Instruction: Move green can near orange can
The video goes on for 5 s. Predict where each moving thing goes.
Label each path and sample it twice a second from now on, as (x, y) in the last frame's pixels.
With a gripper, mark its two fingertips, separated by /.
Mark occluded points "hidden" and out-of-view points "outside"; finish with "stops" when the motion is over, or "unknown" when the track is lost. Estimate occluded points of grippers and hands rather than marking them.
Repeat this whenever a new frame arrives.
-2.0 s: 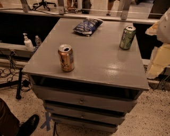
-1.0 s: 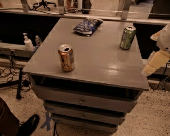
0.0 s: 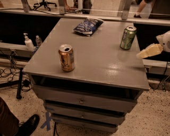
green can: (128, 38) (128, 38) (128, 38) (128, 38) (127, 37) (127, 36) (126, 33) (123, 32) (113, 33) (103, 35) (97, 42)
robot gripper: (138, 56)/(157, 37) (131, 50)/(150, 36) (125, 45)/(142, 33) (118, 43)/(134, 31) (118, 41)/(129, 32) (119, 39)/(126, 31) (118, 36)/(125, 28) (116, 35)/(122, 28) (106, 35)/(112, 29) (95, 37)/(103, 31) (89, 44)/(97, 37)

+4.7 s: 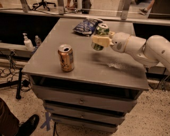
green can: (100, 37) (95, 44) (92, 49) (90, 53) (87, 56) (88, 56) (89, 55) (88, 54) (88, 55) stops
robot gripper: (93, 39)/(100, 32) (88, 46)/(95, 39) (84, 52)/(92, 44) (82, 55)/(89, 47) (80, 59)/(87, 51) (81, 60)/(88, 50) (81, 60)/(89, 48) (80, 61)/(88, 46) (80, 67)/(88, 45) (81, 71)/(89, 43) (79, 69)/(88, 42)

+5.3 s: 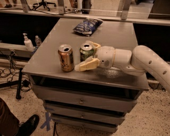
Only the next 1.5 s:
robot gripper: (76, 69)/(87, 42) (81, 66)/(93, 41) (86, 64)/(100, 39) (89, 62)/(104, 38)

